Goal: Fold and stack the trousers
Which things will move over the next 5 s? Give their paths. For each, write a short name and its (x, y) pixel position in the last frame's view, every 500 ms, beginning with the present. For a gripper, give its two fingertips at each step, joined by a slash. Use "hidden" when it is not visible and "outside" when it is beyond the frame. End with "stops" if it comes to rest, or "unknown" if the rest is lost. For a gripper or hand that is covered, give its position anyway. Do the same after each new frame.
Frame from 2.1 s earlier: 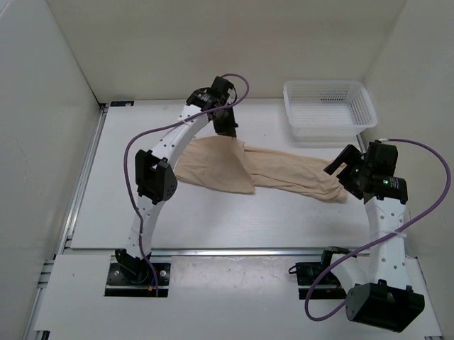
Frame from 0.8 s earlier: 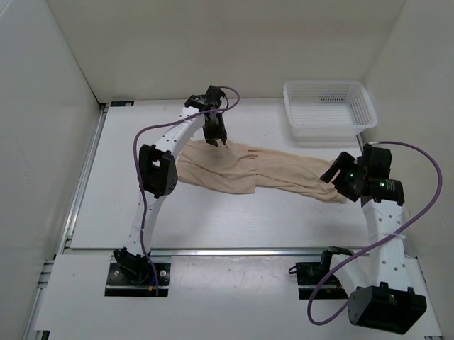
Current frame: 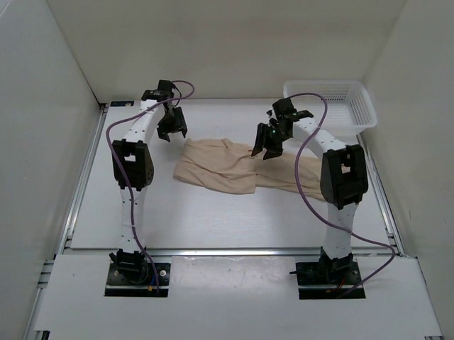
robot's left gripper: (171, 141)/(185, 137) (180, 143)/(187, 141) (185, 144)/(185, 144) (185, 140)/(185, 140) (185, 136)/(185, 136) (185, 136)/(185, 136) (185, 136)/(185, 136) (185, 136)/(185, 136) (185, 136)/(185, 136) (180, 127)/(180, 127) (170, 146)/(186, 141)
robot's right gripper: (252, 155)/(263, 158) (247, 150)/(256, 153) (249, 153)/(255, 155) (255, 151)/(255, 151) (250, 149)/(257, 152) (248, 151)/(251, 152) (246, 148)/(259, 152) (246, 150)/(254, 153) (252, 151)/(252, 151) (258, 142)/(258, 142) (254, 138)/(268, 142)

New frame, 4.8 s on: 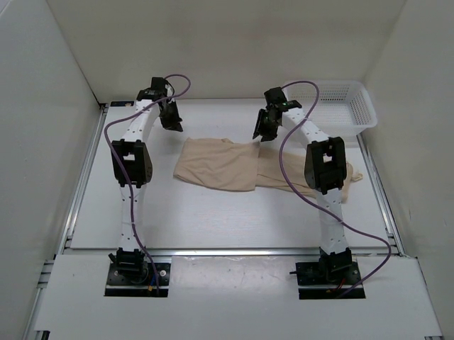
beige trousers: (252, 169) (252, 169) (250, 169) (244, 171) (224, 176) (222, 176) (222, 176) (220, 175) (224, 174) (241, 174) (258, 182)
robot's left gripper: (182, 130)/(182, 130) (165, 165)/(180, 160) (172, 174)/(178, 172) (165, 176)/(165, 176) (142, 190)/(151, 185) (135, 175)/(151, 165) (139, 184)/(155, 173) (149, 178)/(149, 178) (148, 136)/(148, 136) (262, 156)/(282, 155) (226, 162)/(236, 160)
robot's right gripper: (254, 138)/(261, 140) (263, 135)/(279, 140) (279, 151)/(297, 156) (289, 155)/(308, 160) (294, 166)/(313, 171) (296, 168)/(317, 173) (297, 170)/(319, 176) (297, 171)/(319, 177) (297, 171)/(319, 177) (304, 171)/(326, 177) (304, 179)/(315, 182)

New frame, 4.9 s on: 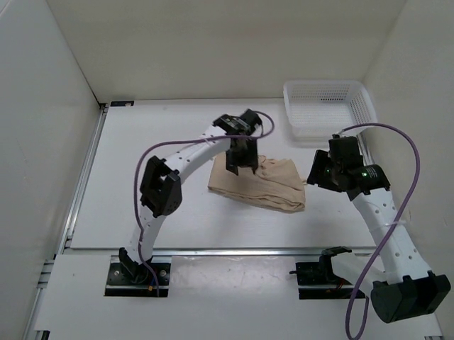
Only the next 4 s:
beige trousers: (258, 183) (258, 181) (258, 181) (256, 181) (253, 179) (253, 179) (241, 181) (231, 186) (229, 186)
robot's left gripper: (239, 174)/(254, 173) (201, 176)/(222, 172) (217, 182)/(217, 182) (212, 188)/(212, 188) (197, 190)/(217, 188) (195, 183)/(214, 181) (193, 192)/(193, 192) (165, 192)/(180, 187) (133, 154)/(157, 143)
robot's right gripper: (309, 179)/(323, 183) (284, 175)/(305, 177) (266, 173)/(279, 173) (273, 162)/(273, 162) (271, 143)/(286, 147) (289, 176)/(304, 181) (276, 192)/(276, 192) (259, 181)/(276, 185) (319, 157)/(347, 166)

